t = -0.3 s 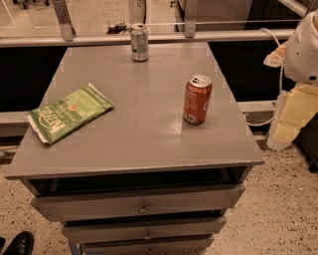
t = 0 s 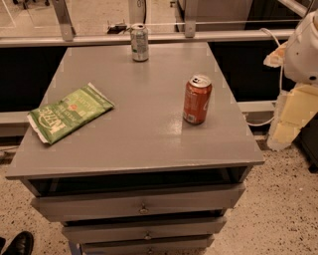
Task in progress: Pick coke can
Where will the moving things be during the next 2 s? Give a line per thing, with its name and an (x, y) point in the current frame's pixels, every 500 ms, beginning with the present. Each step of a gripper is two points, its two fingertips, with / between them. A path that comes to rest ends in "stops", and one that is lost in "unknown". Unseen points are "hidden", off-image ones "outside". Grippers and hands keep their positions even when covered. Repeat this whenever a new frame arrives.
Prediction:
white robot gripper with yellow fingers: (275, 146)/(266, 62) (256, 128)/(259, 57) (236, 120)/(249, 61) (215, 121)/(230, 71) (192, 121)/(207, 76)

